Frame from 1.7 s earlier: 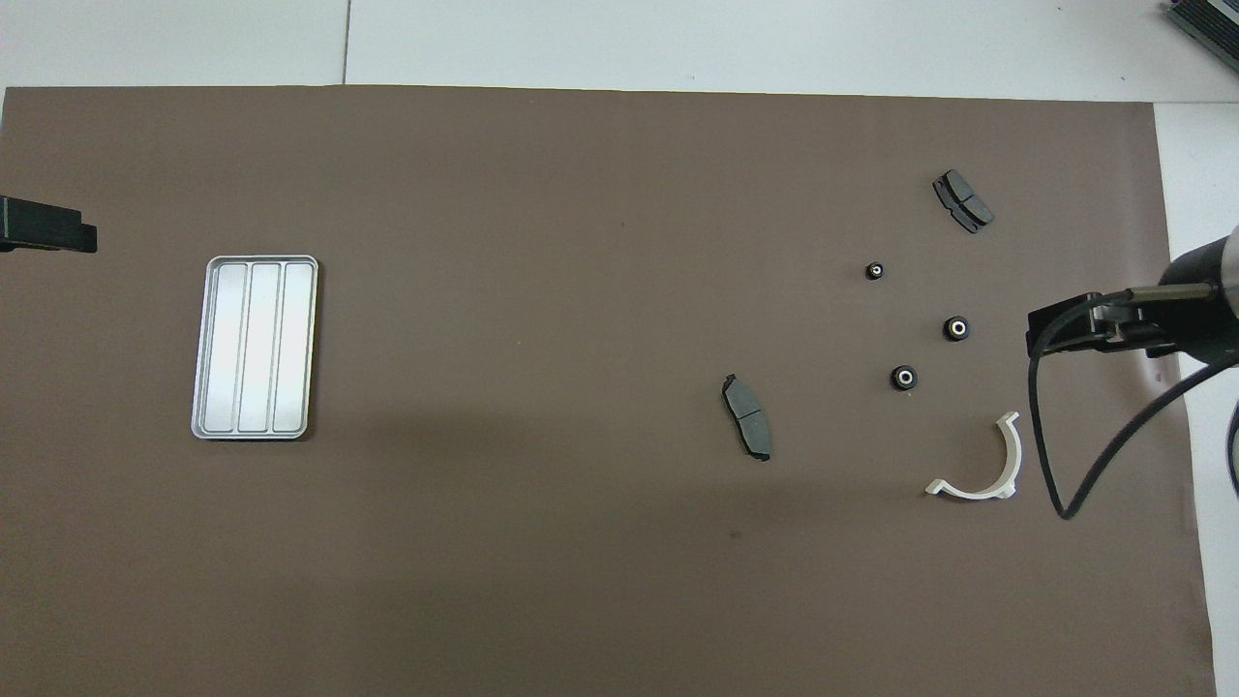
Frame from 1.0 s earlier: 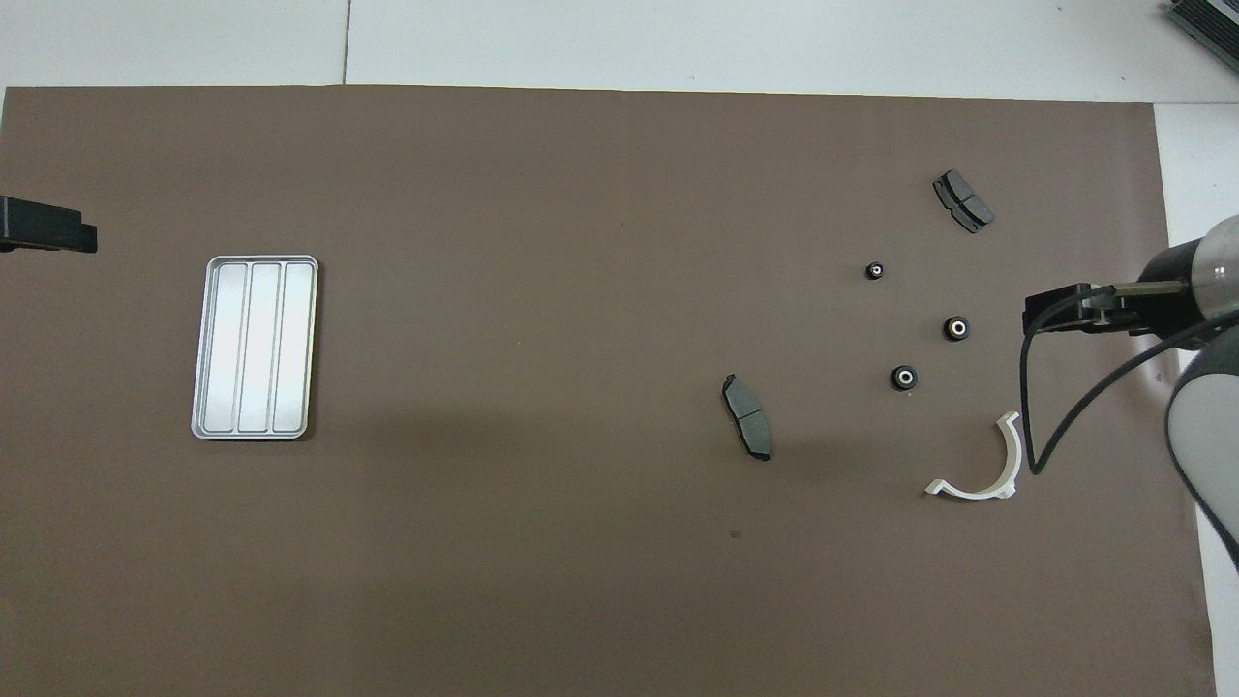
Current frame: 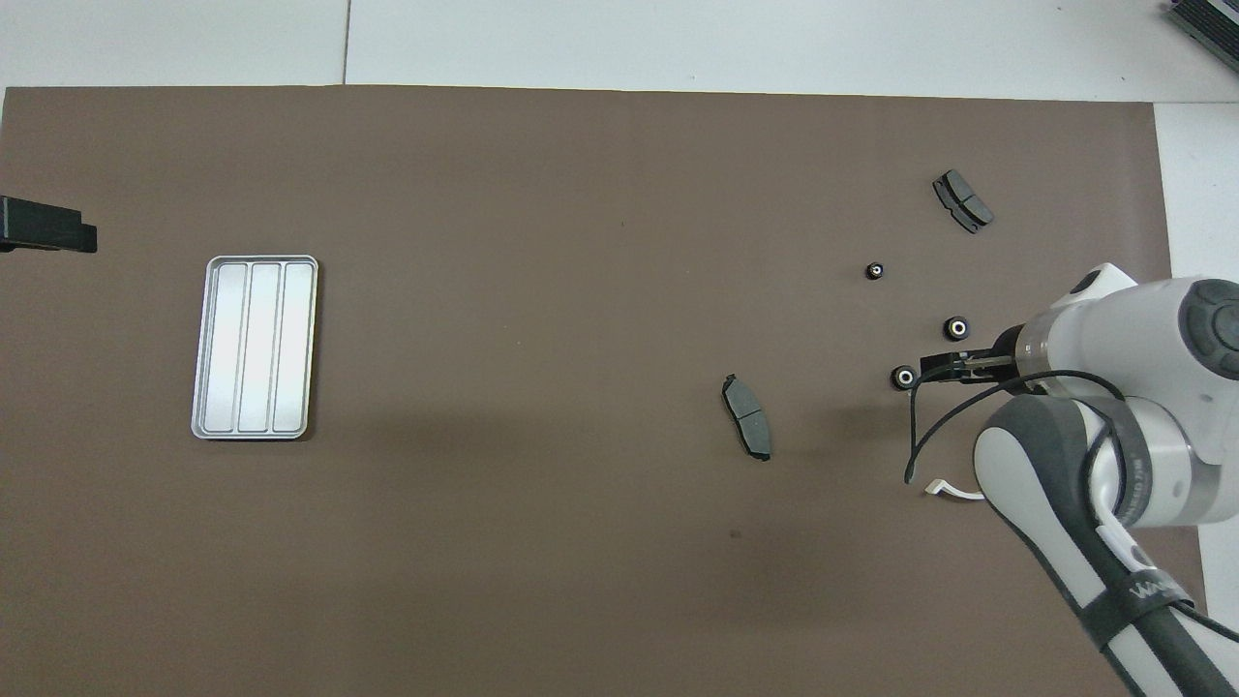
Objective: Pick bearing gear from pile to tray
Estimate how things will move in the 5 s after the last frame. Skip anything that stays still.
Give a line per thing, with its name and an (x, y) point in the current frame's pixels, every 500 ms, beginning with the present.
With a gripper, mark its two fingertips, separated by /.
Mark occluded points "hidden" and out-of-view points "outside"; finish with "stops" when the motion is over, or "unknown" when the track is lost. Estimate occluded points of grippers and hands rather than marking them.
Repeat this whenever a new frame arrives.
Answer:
black bearing gear: (902, 378) (902, 378) (902, 378) (902, 378) (904, 378) (904, 369) (878, 351) (812, 334) hidden hidden hidden
robot's left gripper: (79, 235)/outside (79, 235)/outside (79, 235)/outside (79, 235)/outside (79, 235)/outside (78, 236)/outside (85, 239)/outside (120, 257)/(6, 252) (139, 273)/(27, 267) (147, 279)/(38, 274) (147, 278)/(38, 272)
robot's right gripper: (1006, 368)/(932, 371) (970, 356)/(902, 359) (952, 361)/(886, 365) (946, 365)/(883, 370) (928, 366)/(898, 369) (924, 361)/(898, 363) (887, 332)/(861, 333) (838, 317)/(810, 316) (741, 312)/(713, 309) (647, 330)/(620, 328) (617, 347)/(591, 346)

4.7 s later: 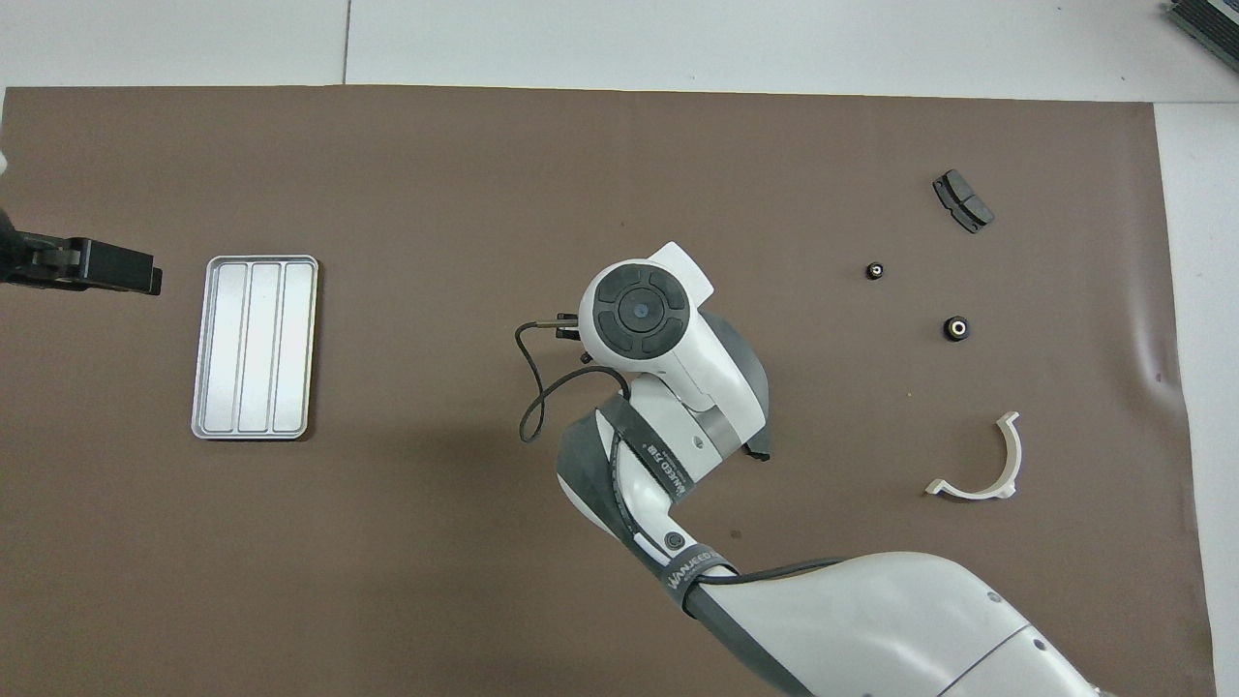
robot's left gripper: (147, 279)/(38, 273) (149, 278)/(41, 273) (154, 277)/(47, 272) (271, 263)/(170, 270) (287, 256)/(188, 261) (378, 260)/(287, 264) (452, 296)/(368, 298) (540, 336)/(463, 341) (593, 348)/(523, 359) (621, 353)/(554, 363) (629, 354)/(567, 362)
robot's right gripper: (630, 333)/(604, 331) (615, 352)/(590, 353) (627, 360)/(577, 361) (696, 316)/(627, 313) (859, 299)/(787, 299) (956, 310)/(887, 320) (991, 319)/(926, 331) (980, 322)/(936, 330) (974, 323)/(940, 330) (970, 322)/(945, 326) (945, 307)/(921, 312)

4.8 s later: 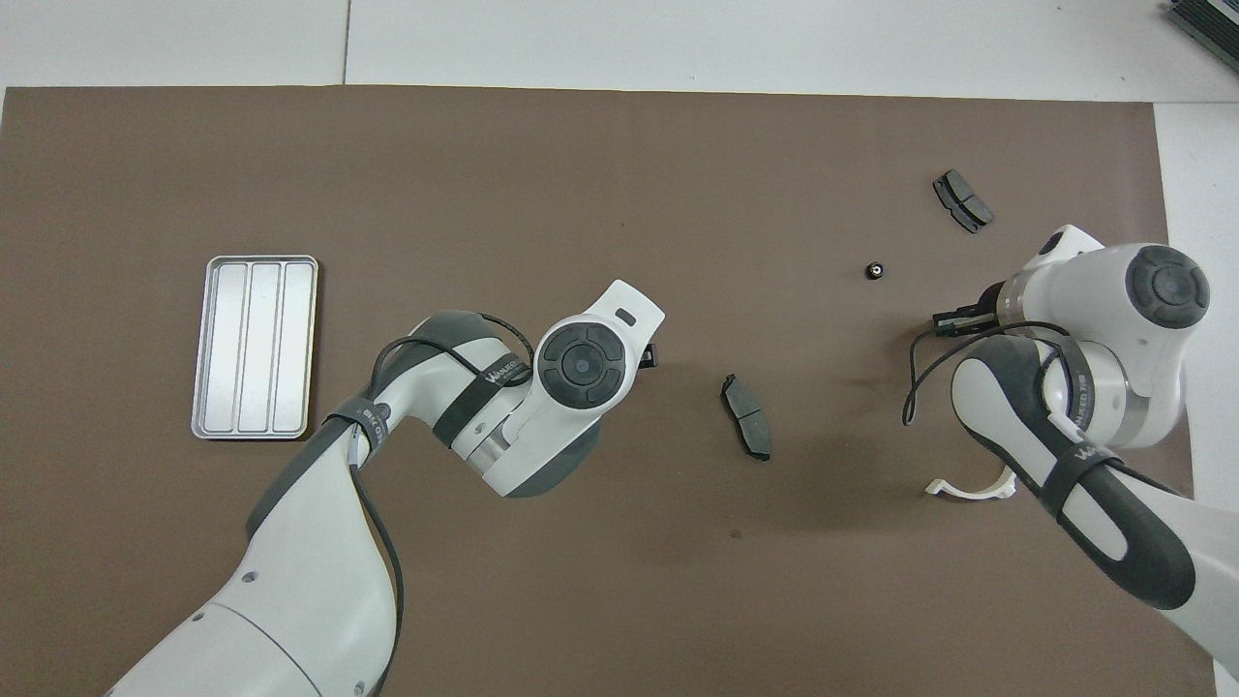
black bearing gear: hidden hidden hidden hidden hidden (322, 299) (270, 329) (260, 345) (267, 348) hidden hidden
black bearing gear: (956, 327) hidden hidden hidden hidden hidden hidden (602, 350) stops
robot's left gripper: (628, 354)/(563, 363) (623, 352)/(572, 359) (619, 355)/(588, 358) (611, 352)/(586, 355) (501, 285)/(474, 291) (318, 284)/(289, 285) (255, 321)/(228, 320) (274, 330)/(218, 327) (315, 294)/(255, 294) (416, 285)/(355, 291) (532, 317)/(474, 327)
robot's right gripper: (966, 319)/(942, 323) (893, 299)/(868, 302) (858, 282)/(832, 282) (834, 283)/(807, 282) (737, 301)/(710, 299) (644, 320)/(619, 319) (621, 330)/(597, 328) (625, 343)/(586, 341) (731, 271)/(661, 260) (877, 241)/(807, 234) (911, 262)/(847, 258)

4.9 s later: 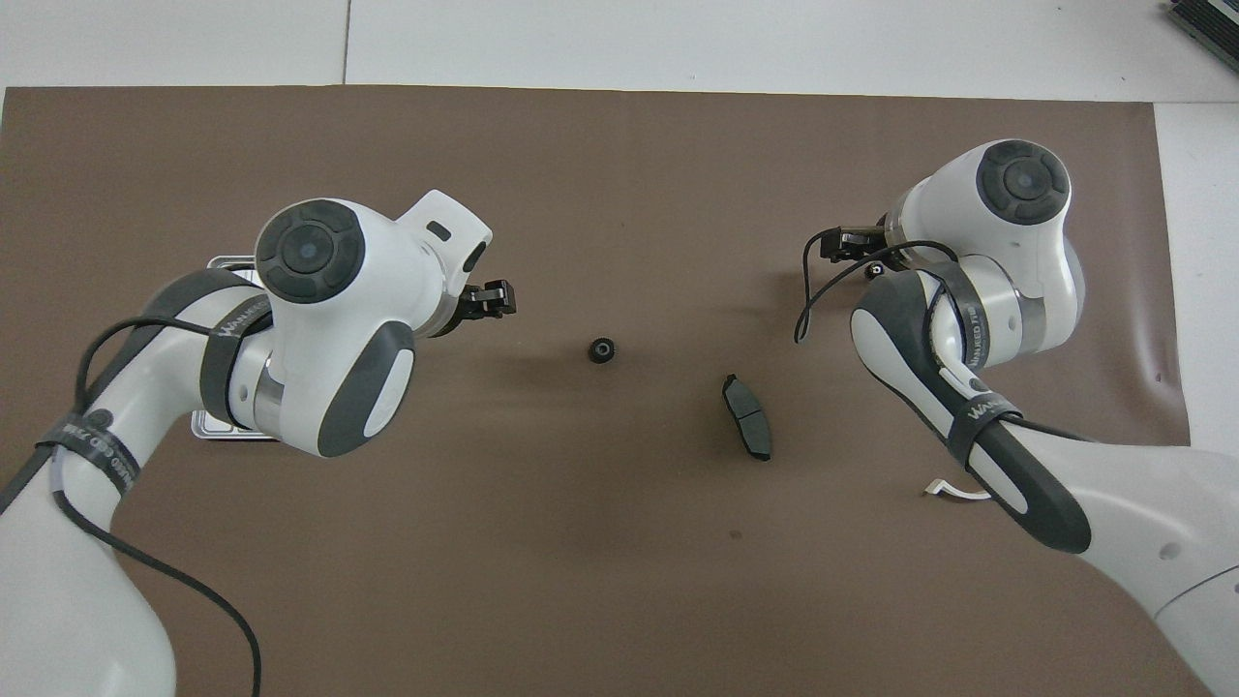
black bearing gear: (602, 350) (602, 350) hidden hidden hidden hidden hidden hidden (260, 302) (225, 353) (232, 375)
small black bearing gear: (875, 271) (875, 271) (875, 270) (875, 268) hidden hidden hidden hidden hidden hidden (612, 381)
robot's left gripper: (500, 307)/(441, 316) (586, 332)/(534, 343) (619, 334)/(570, 343) (623, 340)/(577, 348) (620, 344)/(584, 350) (616, 347)/(592, 351) (605, 338)/(581, 343) (445, 271)/(418, 276) (263, 300)/(235, 300) (220, 358)/(193, 357) (240, 368)/(188, 365)
robot's right gripper: (907, 260)/(840, 255) (910, 266)/(856, 262) (899, 267)/(867, 264) (888, 267)/(866, 265) (884, 264)/(867, 262) (847, 257)/(830, 256) (775, 278)/(758, 276) (708, 307)/(691, 306) (637, 357)/(619, 356) (629, 368)/(606, 368) (656, 342)/(619, 340)

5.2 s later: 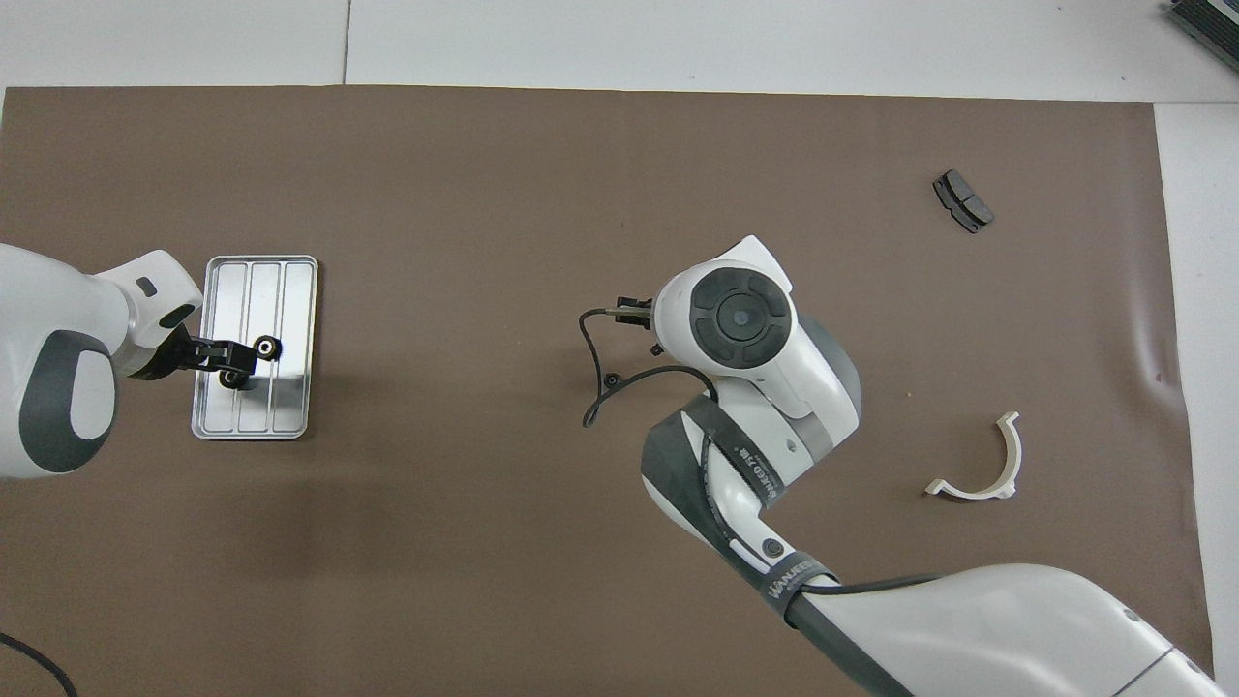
small black bearing gear: (612, 381) (612, 381) (612, 381) (612, 381) hidden hidden hidden (275, 306) (250, 332) (248, 375) (263, 396)
robot's left gripper: (245, 363)/(182, 359) (394, 322)/(329, 327) (555, 354)/(495, 368) (618, 352)/(567, 365) (629, 365)/(588, 374) (615, 366)/(600, 370) (570, 324)/(553, 329) (364, 284)/(345, 288) (225, 320)/(207, 320) (257, 366)/(240, 365) (275, 380)/(230, 376)
robot's right gripper: (700, 321)/(644, 314) (816, 280)/(739, 265) (913, 287)/(824, 279) (927, 286)/(834, 277) (1041, 287)/(941, 280) (1141, 312)/(1035, 303) (1164, 328)/(1055, 317) (1154, 328)/(1047, 317) stops

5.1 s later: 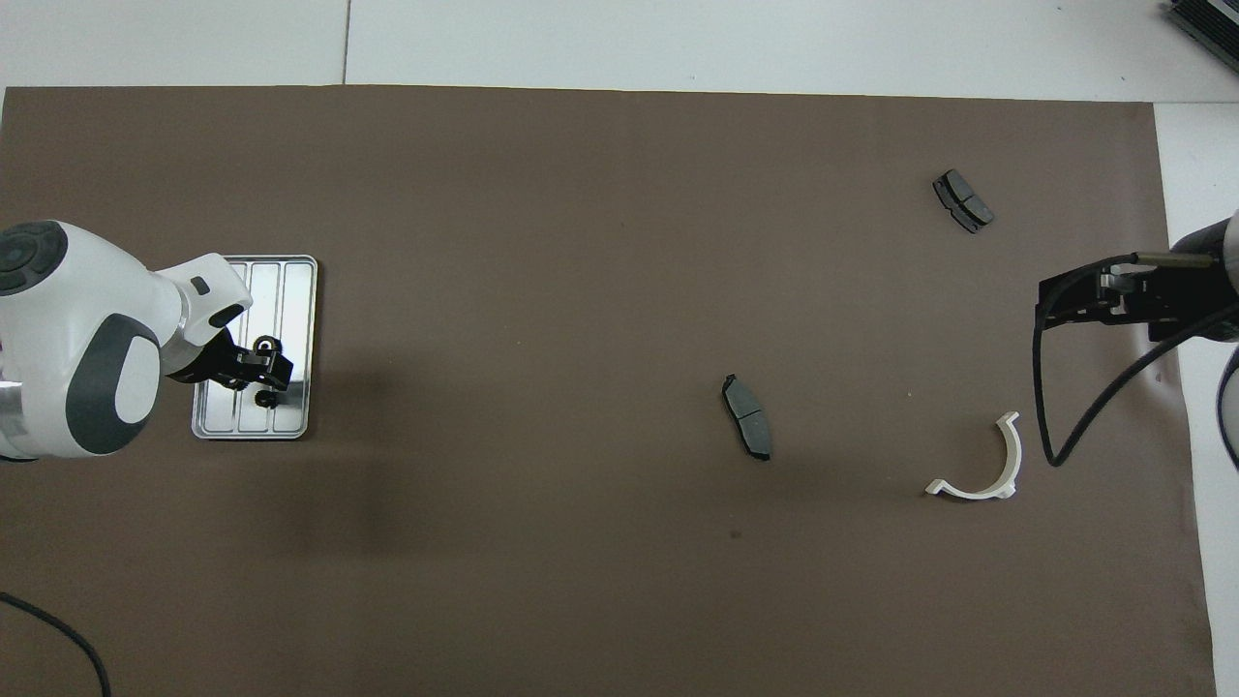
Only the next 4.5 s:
robot's left gripper: (278, 378)/(225, 374) (224, 312)/(144, 306) (115, 282)/(10, 276) (104, 309)/outside (108, 289)/outside (118, 276)/(1, 268) (144, 266)/(31, 259) (138, 260)/(25, 254) (151, 259)/(39, 252) (157, 257)/(45, 250)

